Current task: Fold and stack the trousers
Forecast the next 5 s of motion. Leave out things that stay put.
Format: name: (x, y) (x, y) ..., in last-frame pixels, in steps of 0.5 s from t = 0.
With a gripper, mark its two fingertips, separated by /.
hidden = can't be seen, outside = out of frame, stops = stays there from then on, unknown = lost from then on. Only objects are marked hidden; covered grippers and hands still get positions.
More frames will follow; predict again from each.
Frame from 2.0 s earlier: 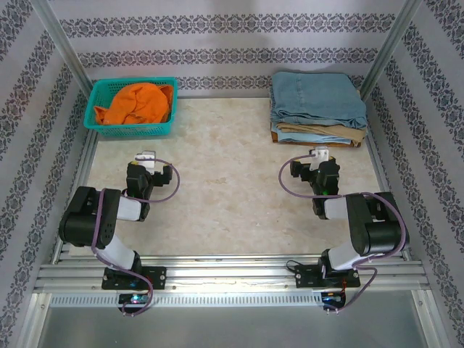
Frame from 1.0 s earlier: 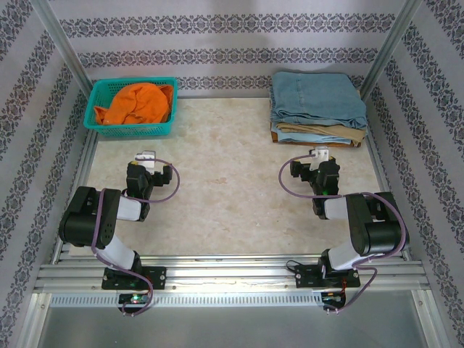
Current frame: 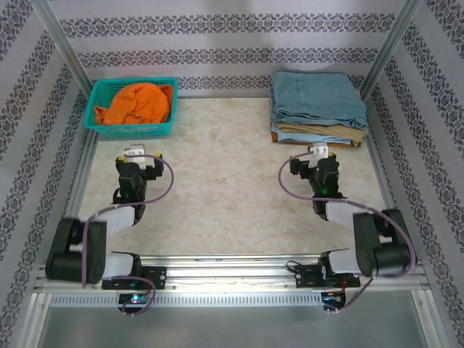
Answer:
orange trousers: (136, 105) (136, 105) (136, 105) (136, 105) (136, 105) (136, 105) (141, 106) (151, 108) (163, 121) (178, 163) (178, 163)
teal plastic basket: (132, 107) (132, 107) (132, 107) (132, 107) (132, 107) (132, 107) (133, 107) (135, 109) (137, 111) (142, 114) (142, 114)
robot's left gripper: (128, 156)/(155, 154) (85, 149)/(110, 135) (102, 128)/(124, 113) (108, 112)/(129, 99) (114, 112)/(134, 101) (123, 119)/(127, 118) (127, 103)/(127, 103) (139, 48)/(139, 48) (179, 102)/(181, 104) (151, 155)/(178, 158) (132, 114)/(156, 104)
robot's right gripper: (296, 155)/(321, 154) (316, 132)/(337, 143) (277, 156)/(295, 164) (273, 160)/(292, 168) (270, 161)/(290, 168) (269, 162)/(289, 169) (269, 162)/(289, 169) (271, 159)/(290, 166) (269, 159)/(289, 166) (266, 160)/(286, 168) (265, 162)/(285, 169)

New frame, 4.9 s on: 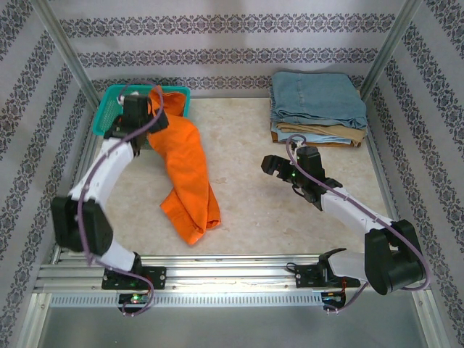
orange trousers: (178, 163) (178, 163) (178, 163) (188, 169) (212, 183) (236, 198) (250, 207) (250, 207) (248, 207) (237, 205) (228, 199)
robot's left gripper: (133, 126)/(158, 117) (124, 116)/(145, 107) (125, 125)/(132, 121) (133, 103)/(135, 102) (195, 58)/(198, 59) (245, 152)/(258, 164) (160, 161)/(189, 160) (150, 209)/(172, 199) (168, 191)/(168, 191) (159, 176)/(159, 176) (128, 163)/(128, 163)
robot's right gripper: (265, 161)/(285, 168) (264, 164)/(284, 171) (263, 165)/(283, 172) (264, 165)/(284, 172) (267, 163)/(288, 170) (309, 159)/(329, 174) (299, 175)/(321, 187) (287, 201)/(311, 208) (289, 219)/(298, 222) (294, 215)/(295, 215) (308, 181)/(308, 181)

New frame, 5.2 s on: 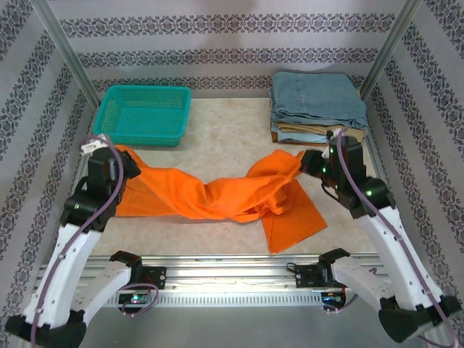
orange trousers: (225, 196) (230, 176) (230, 183) (235, 207) (234, 207) (234, 208) (235, 211) (235, 215) (235, 215) (235, 210) (236, 202)
robot's left gripper: (123, 156)/(123, 156) (108, 160)/(108, 160) (108, 159)/(108, 159) (126, 178)/(137, 168) (158, 167)/(174, 156) (151, 192)/(151, 192) (143, 194)/(143, 194) (152, 195)/(167, 184) (146, 184)/(157, 178) (150, 180)/(150, 180) (140, 154)/(140, 154)
robot's right gripper: (306, 156)/(306, 156) (311, 118)/(311, 118) (324, 144)/(324, 145) (316, 191)/(327, 199) (264, 172)/(283, 175) (261, 189)/(261, 189) (261, 204)/(261, 204) (258, 237)/(268, 234) (233, 200)/(251, 193) (237, 197)/(237, 197) (262, 136)/(262, 136)

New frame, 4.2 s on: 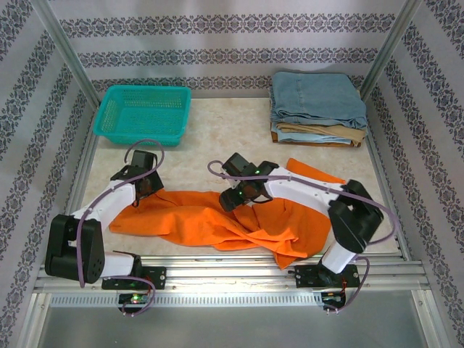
orange trousers: (235, 215) (236, 207) (237, 199) (238, 191) (242, 192) (247, 193) (251, 193) (251, 193) (240, 187) (240, 191) (236, 193)
robot's left gripper: (151, 186)/(151, 186) (149, 167)/(149, 167) (139, 180)/(139, 180) (137, 197)/(138, 197) (120, 191)/(132, 181) (146, 179)/(163, 168) (163, 171)/(178, 163) (175, 168)/(176, 168) (163, 138)/(163, 138) (134, 164)/(134, 164) (125, 169)/(125, 169)
robot's right gripper: (226, 204)/(242, 196) (240, 176)/(240, 176) (263, 131)/(263, 131) (259, 155)/(259, 155) (261, 160)/(261, 160) (261, 169)/(261, 169) (260, 178)/(260, 178) (262, 181)/(262, 181) (266, 177)/(267, 177) (266, 178)/(266, 178) (283, 166)/(283, 166)

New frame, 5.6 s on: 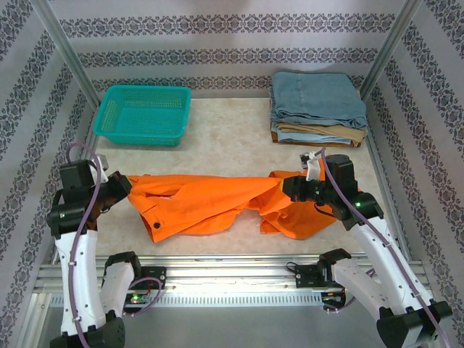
orange trousers: (236, 202) (237, 178) (236, 179) (236, 180) (236, 180) (236, 180) (234, 180) (227, 176) (227, 176) (228, 176) (220, 178)
robot's left gripper: (127, 182)/(127, 182) (121, 139)/(121, 139) (111, 130)/(129, 113) (170, 183)/(171, 182) (144, 192)/(144, 192) (152, 178)/(152, 178) (176, 180)/(176, 180) (158, 186)/(158, 186) (149, 188)/(149, 188) (170, 187)/(170, 187) (153, 195)/(153, 195)
robot's right gripper: (281, 184)/(281, 184) (271, 127)/(271, 127) (259, 130)/(274, 132) (227, 175)/(238, 173) (290, 173)/(308, 181) (314, 205)/(326, 221) (316, 216)/(317, 216) (332, 170)/(333, 170) (329, 155)/(333, 159) (321, 172)/(332, 182) (300, 173)/(311, 184)

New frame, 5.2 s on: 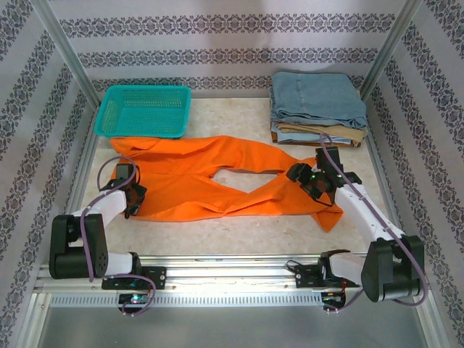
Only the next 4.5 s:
orange trousers: (215, 180) (213, 181) (210, 178) (206, 177) (213, 190) (212, 193) (211, 195) (207, 196) (206, 195) (200, 195)
robot's left gripper: (137, 200)/(137, 200) (129, 208)/(129, 208) (131, 200)/(131, 200) (132, 197)/(132, 197) (136, 201)/(136, 201) (173, 186)/(173, 186) (155, 196)/(155, 196) (162, 186)/(162, 186) (188, 184)/(188, 184) (155, 187)/(155, 187)
robot's right gripper: (290, 175)/(302, 186) (283, 180)/(283, 181) (284, 145)/(284, 145) (289, 154)/(289, 154) (316, 206)/(327, 214) (304, 172)/(320, 180) (293, 166)/(310, 170) (284, 166)/(298, 167) (301, 170)/(301, 170) (346, 193)/(346, 194)

